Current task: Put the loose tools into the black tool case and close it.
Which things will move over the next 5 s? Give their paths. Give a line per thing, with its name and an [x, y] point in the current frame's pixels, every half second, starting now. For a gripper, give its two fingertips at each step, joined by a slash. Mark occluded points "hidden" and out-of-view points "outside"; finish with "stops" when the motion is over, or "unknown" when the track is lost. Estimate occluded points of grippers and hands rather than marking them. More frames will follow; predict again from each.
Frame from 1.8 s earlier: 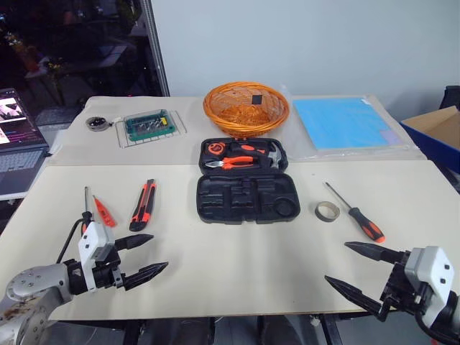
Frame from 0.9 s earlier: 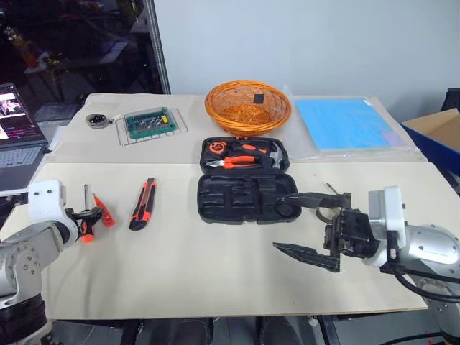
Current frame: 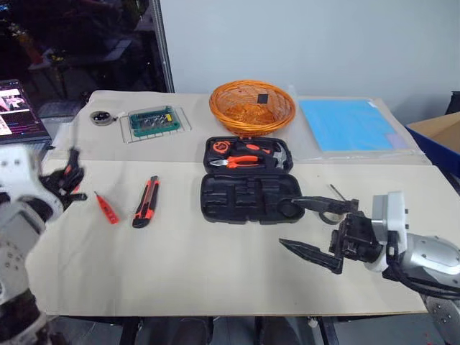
black tool case: [250, 182] [249, 181] [248, 180] [247, 180] [247, 179] [247, 179] [244, 181] [244, 182] [243, 181] [246, 180] [243, 194]
black and orange screwdriver: [72, 157] [243, 172] [239, 175] [236, 178] [233, 180] [234, 179] [231, 181] [232, 182] [232, 181] [235, 180] [231, 195]
left gripper: [70, 169]/[83, 172] [226, 170]/[230, 182] [227, 172]/[231, 181] [228, 174]/[232, 181] [230, 174]/[234, 180] [235, 172]/[236, 180] [237, 176]/[237, 182] [239, 179]/[239, 185] [239, 184]/[242, 195] [227, 214]/[231, 234] [213, 231]/[216, 262]
right gripper: [290, 201]/[279, 240] [351, 209]/[323, 237] [344, 207]/[317, 237] [337, 205]/[310, 237] [330, 203]/[304, 235] [324, 199]/[298, 230] [321, 199]/[295, 229] [316, 199]/[291, 229] [313, 197]/[289, 227] [312, 196]/[288, 225] [314, 201]/[290, 231]

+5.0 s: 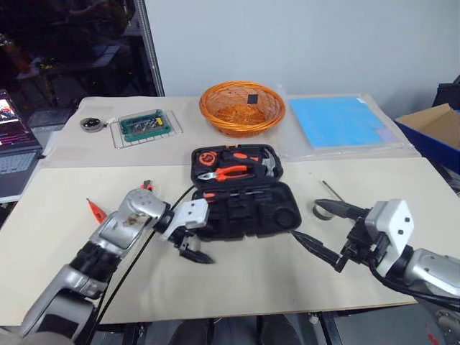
black tool case: [243, 194] [244, 207] [244, 207] [244, 207] [234, 206] [236, 207] [238, 208] stops
black and orange screwdriver: [231, 195] [230, 208] [230, 208] [230, 208] [219, 208] [221, 208] [223, 210] stops
black and orange screwdriver: [354, 213] [356, 213] [356, 213] [354, 213] [269, 178] [252, 205] [250, 212] [250, 214] stops
orange voltage tester pen: [100, 215] [103, 213] hidden hidden [91, 218] hidden hidden [91, 217] stops
left gripper: [213, 231]/[216, 262] [226, 216]/[227, 254] [233, 208]/[238, 245] [236, 201]/[245, 237] [175, 216]/[189, 247] [166, 216]/[178, 250] [164, 215]/[175, 250] [167, 215]/[177, 250] [170, 216]/[182, 249] [145, 215]/[157, 235] [112, 212]/[125, 218]
right gripper: [314, 201]/[290, 231] [349, 204]/[320, 227] [360, 212]/[338, 226] [369, 220]/[355, 226] [287, 180]/[285, 191] [267, 201]/[264, 208] [263, 207]/[261, 214] [261, 201]/[264, 215] [253, 208]/[253, 214] [253, 200]/[249, 218] [257, 189]/[248, 222]

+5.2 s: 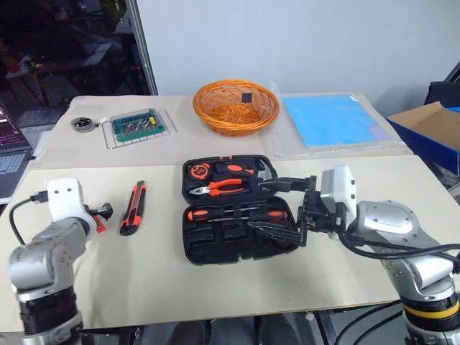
orange voltage tester pen: [94, 218] [106, 208] [182, 218] [230, 224] [225, 225] [221, 226] stops
orange and black utility knife: [134, 208] [135, 208] [136, 208] [138, 206] [137, 207] [137, 207] [139, 206] [142, 208] [140, 208] [142, 206] [148, 201]
left gripper: [99, 211]/[112, 211] [103, 215]/[114, 216] [172, 220]/[180, 224] [217, 221]/[220, 229] [215, 218]/[218, 228] [214, 215]/[215, 226] [218, 221]/[219, 225] [218, 228]/[220, 231] [213, 201]/[217, 220] [134, 215]/[150, 223] [142, 205]/[158, 206]
right gripper: [258, 184]/[247, 224] [258, 181]/[250, 224] [298, 204]/[289, 246] [337, 222]/[325, 265] [337, 221]/[324, 263] [337, 219]/[324, 262] [333, 216]/[320, 258] [333, 217]/[319, 258] [341, 211]/[318, 241] [296, 196]/[286, 244] [289, 190]/[277, 235]

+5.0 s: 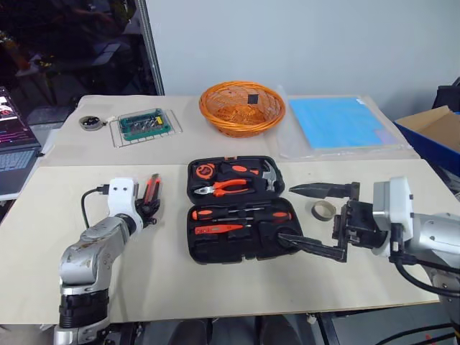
orange and black utility knife: [148, 201] [234, 225] [229, 240] [229, 245] [229, 246] [233, 247] stops
roll of black tape: [323, 211] [320, 209] [318, 208] [320, 209] [321, 210] [322, 211] [322, 211] [323, 211] [318, 210] [314, 208] [292, 229]
left gripper: [142, 205]/[158, 206] [227, 218]/[234, 239] [224, 232]/[229, 249] [225, 238]/[227, 249] [224, 249]/[227, 253] [235, 239]/[236, 243] [235, 234]/[235, 242] [238, 221]/[239, 240] [231, 216]/[236, 242] [224, 211]/[234, 244] [220, 213]/[228, 250]
right gripper: [289, 190]/[277, 235] [341, 226]/[328, 267] [349, 237]/[338, 280] [342, 235]/[332, 278] [338, 234]/[328, 277] [336, 237]/[324, 280] [341, 234]/[325, 272] [344, 211]/[325, 240] [328, 211]/[317, 228] [312, 211]/[310, 216] [292, 233]/[289, 239]

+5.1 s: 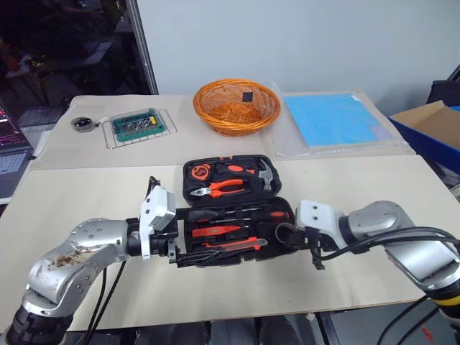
black tool case: [239, 211] [243, 213] [241, 212] [237, 212] [235, 206] [239, 178] [235, 204] [228, 234] [217, 211] [217, 194] [216, 191]
black and orange screwdriver: [224, 213] [227, 214] [226, 214] [222, 213] [220, 209] [226, 190] hidden hidden hidden hidden hidden
black and orange screwdriver: [253, 218] [256, 220] [254, 219] [250, 218] [249, 214] [252, 201] hidden hidden hidden hidden hidden
orange voltage tester pen: [218, 231] [221, 231] [219, 231] [215, 231] [214, 226] [216, 204] hidden hidden hidden hidden hidden
orange and black utility knife: [233, 249] [235, 252] [232, 250] [229, 249] [227, 244] [226, 223] hidden hidden hidden hidden hidden
roll of black tape: [287, 233] [290, 239] [286, 239] [282, 238] [280, 234] [278, 223] hidden hidden hidden hidden hidden
left gripper: [219, 213]/[226, 251] [224, 204]/[236, 236] [206, 176]/[218, 179] [197, 178]/[207, 179] [195, 178]/[200, 180] [191, 145]/[194, 148] [170, 177]/[172, 191] [142, 216]/[142, 243] [171, 231]/[167, 272] [189, 211]/[195, 245] [196, 205]/[206, 237]
right gripper: [287, 237]/[285, 244] [287, 239]/[289, 253] [300, 173]/[287, 184] [286, 168]/[277, 174] [272, 167]/[271, 171] [289, 153]/[287, 157] [298, 207]/[297, 211] [300, 269]/[299, 272] [269, 238]/[267, 241] [283, 202]/[274, 210] [272, 198]/[259, 211]

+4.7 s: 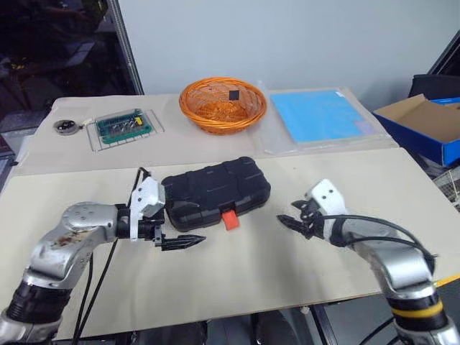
black tool case: [216, 193] [215, 190] [213, 187] [212, 187] [212, 186] [212, 186] [212, 186] [211, 186] [210, 186] stops
left gripper: [197, 206]/[206, 238] [195, 204]/[206, 237] [194, 201]/[205, 234] [195, 202]/[204, 233] [197, 202]/[204, 232] [197, 202]/[203, 231] [196, 202]/[202, 231] [196, 203]/[201, 231] [196, 203]/[203, 230] stops
right gripper: [291, 203]/[277, 216] [259, 195]/[247, 208] [243, 189]/[232, 202] [240, 195]/[229, 207] [237, 201]/[226, 213] [235, 204]/[224, 214] [234, 204]/[224, 212] [233, 204]/[224, 210] [235, 205]/[219, 211] [232, 203]/[222, 207] [228, 198]/[226, 202]

